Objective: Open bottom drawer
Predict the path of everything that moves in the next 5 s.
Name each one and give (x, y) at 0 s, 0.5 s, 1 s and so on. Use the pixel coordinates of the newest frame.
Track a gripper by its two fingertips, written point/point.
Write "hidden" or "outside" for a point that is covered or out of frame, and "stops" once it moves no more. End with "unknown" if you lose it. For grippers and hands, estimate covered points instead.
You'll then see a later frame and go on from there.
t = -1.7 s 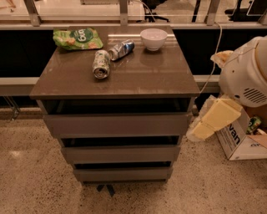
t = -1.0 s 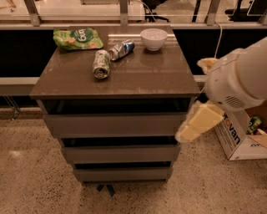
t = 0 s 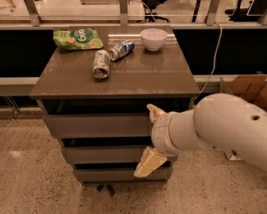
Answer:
robot gripper with yellow fingers: (148, 105)/(135, 175) (145, 107)/(132, 173) (137, 108)/(123, 171) (126, 109)/(111, 169) (114, 110)/(98, 167) (121, 115)/(105, 171) (132, 125)/(117, 179) (141, 136)/(128, 187) (140, 140)/(128, 189) (139, 145)/(130, 192) (143, 154)/(138, 199)

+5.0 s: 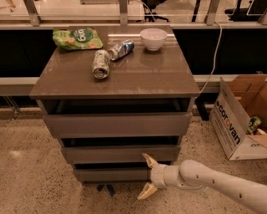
robot gripper with yellow fingers: (143, 154)/(138, 199) (146, 158)/(143, 201) (144, 162)/(143, 201) (140, 166)/(141, 200) (135, 170)/(139, 199) (137, 168)/(140, 195) (140, 166)/(141, 190) (141, 164)/(141, 186) (140, 163)/(140, 184) (140, 163)/(140, 183) (141, 166)/(140, 182)

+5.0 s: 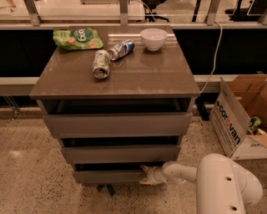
grey bottom drawer: (123, 173) (123, 176) (123, 178) (123, 179) stops
robot gripper with yellow fingers: (141, 166)/(140, 182) (141, 171)/(140, 185) (142, 175)/(143, 193) (145, 177)/(146, 204) (148, 180)/(149, 212) (144, 180)/(146, 210) (141, 181)/(143, 207) (139, 183)/(141, 206) (139, 183)/(141, 208) (139, 183)/(140, 209) (137, 184)/(139, 211)

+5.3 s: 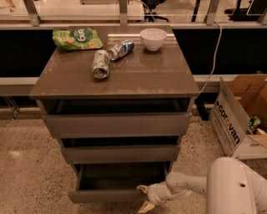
grey bottom drawer: (122, 183) (122, 184) (123, 185) (123, 185) (123, 185) (123, 185) (123, 185) (123, 186) (123, 188) (123, 191) (123, 191)
robot gripper with yellow fingers: (136, 188)/(139, 212) (136, 187)/(140, 212) (136, 183)/(145, 212) (141, 178)/(148, 212) (143, 177)/(148, 212) (140, 184)/(145, 212) (137, 189)/(141, 212) (135, 193)/(141, 212) (133, 196)/(142, 212) (132, 199)/(142, 212) (136, 189)/(146, 212)

